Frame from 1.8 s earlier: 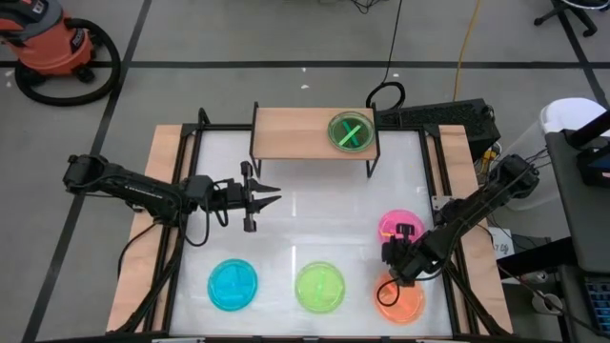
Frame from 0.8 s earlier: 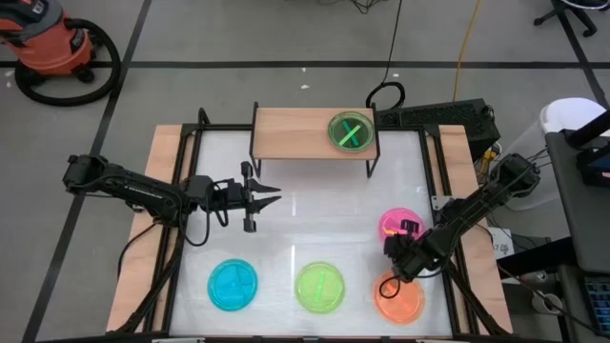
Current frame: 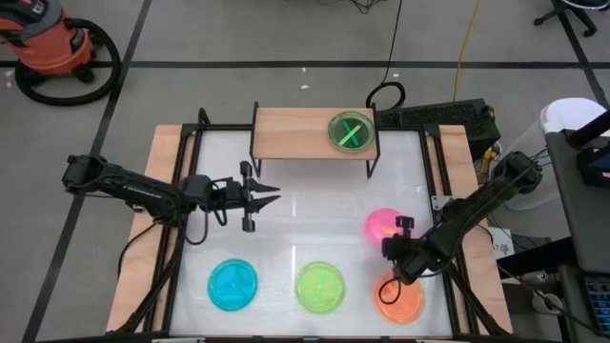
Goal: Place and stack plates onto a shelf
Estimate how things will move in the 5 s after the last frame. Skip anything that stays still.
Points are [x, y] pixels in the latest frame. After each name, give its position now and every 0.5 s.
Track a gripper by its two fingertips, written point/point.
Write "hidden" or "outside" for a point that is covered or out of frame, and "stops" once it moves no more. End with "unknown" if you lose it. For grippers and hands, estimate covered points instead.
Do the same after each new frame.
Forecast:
pink plate: [388, 230] [346, 191] [311, 119] [297, 125] stops
robot's left gripper: [280, 190]/[281, 197] [263, 188]/[263, 195] [263, 189]/[264, 195] [263, 188]/[264, 195] [264, 189]/[264, 195] [266, 212]/[266, 218] [286, 263]/[284, 268] [300, 284]/[297, 288] [296, 285]/[291, 289] [302, 287]/[292, 295] [303, 281]/[293, 289]
robot's right gripper: [388, 245]/[388, 245] [345, 216]/[345, 216] [308, 143]/[308, 143] [291, 145]/[291, 145] [290, 149]/[291, 145] [308, 168]/[308, 159] [355, 208]/[354, 198] [368, 212]/[367, 203] stops

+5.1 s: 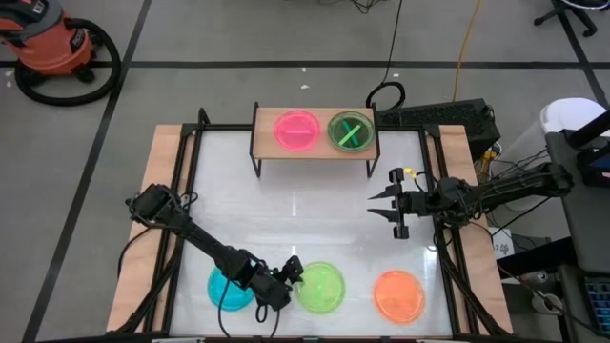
light green plate: [320, 287] [320, 287] [320, 284] [319, 262] [310, 184] [302, 132] [299, 131] stops
robot's left gripper: [302, 281]/[292, 289] [304, 281]/[294, 288] [300, 285]/[297, 287] [300, 278]/[300, 278] [297, 200]/[297, 201] [290, 144]/[290, 144] [290, 139]/[289, 145] [283, 135]/[283, 145] [280, 133]/[283, 147] [265, 135]/[270, 149] [267, 167]/[269, 182]
robot's right gripper: [368, 208]/[367, 199] [367, 207]/[367, 198] [367, 205]/[367, 197] [367, 205]/[367, 196] [368, 205]/[368, 196] [367, 205]/[367, 196] [367, 205]/[367, 196] [367, 205]/[367, 196] [366, 207]/[365, 198] [363, 212]/[362, 204] [362, 233]/[360, 226]

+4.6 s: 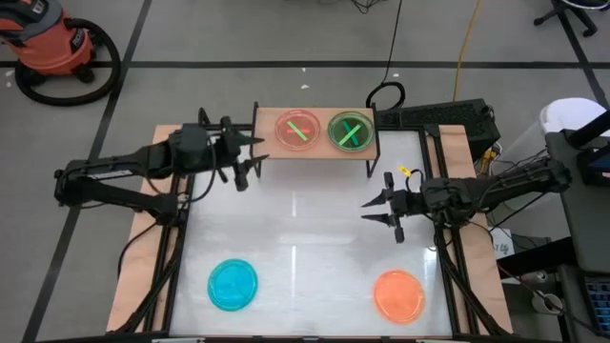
orange plate: [398, 296] [398, 296] [398, 296] [398, 296] [398, 296] [393, 296] [371, 277] [340, 248] [315, 180] [296, 123] [296, 134]
robot's left gripper: [265, 139]/[269, 154] [268, 174]/[270, 189] [267, 181]/[268, 196] stops
robot's right gripper: [362, 216]/[361, 207] [366, 242]/[364, 235] [382, 266]/[380, 260] [384, 277]/[382, 271] [383, 277]/[382, 272] [384, 274]/[383, 274] [372, 261]/[372, 261] [340, 223]/[340, 223] [332, 150]/[332, 150] [313, 110]/[313, 110] [312, 113]/[312, 113]

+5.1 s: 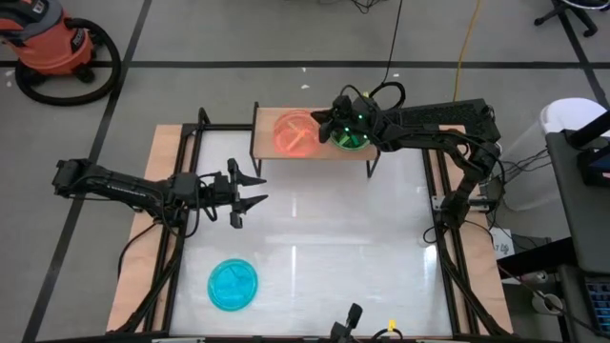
blue plate: [233, 285] [233, 285] [233, 285] [233, 285] [233, 285] [233, 284] [233, 283] [234, 282] [246, 252] [267, 199] [288, 145]
robot's left gripper: [267, 181]/[268, 196] [267, 182]/[269, 197] [267, 182]/[268, 197] [267, 183]/[269, 197] [267, 216]/[266, 230] [249, 243]/[248, 256] [242, 249]/[240, 262] [241, 255]/[240, 260] [245, 258]/[245, 258] [274, 221]/[274, 221] [279, 113]/[279, 113]
robot's right gripper: [311, 114]/[313, 112] [308, 121]/[310, 115] [305, 165]/[304, 161] [307, 151]/[307, 151] [324, 186]/[324, 186] [350, 215]/[350, 215] [357, 214]/[357, 214] stops

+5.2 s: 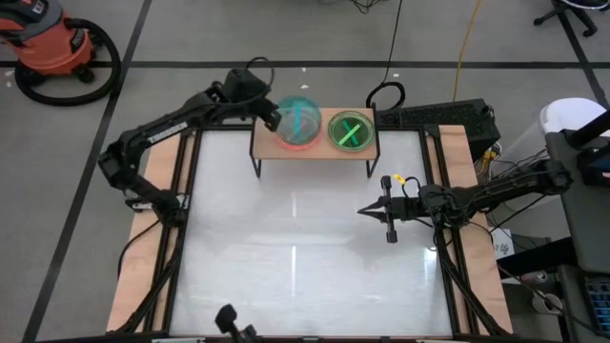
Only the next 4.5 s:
robot's left gripper: [276, 107]/[276, 107] [279, 105]/[281, 106] [276, 102]/[281, 107] [270, 120]/[271, 121] [248, 165]/[248, 165] [240, 182]/[240, 182] [246, 193]/[246, 193] stops
robot's right gripper: [357, 211]/[357, 211] [357, 210]/[357, 210] [358, 208]/[358, 208] [370, 205]/[370, 205] [383, 208]/[383, 208] [379, 213]/[379, 213] stops

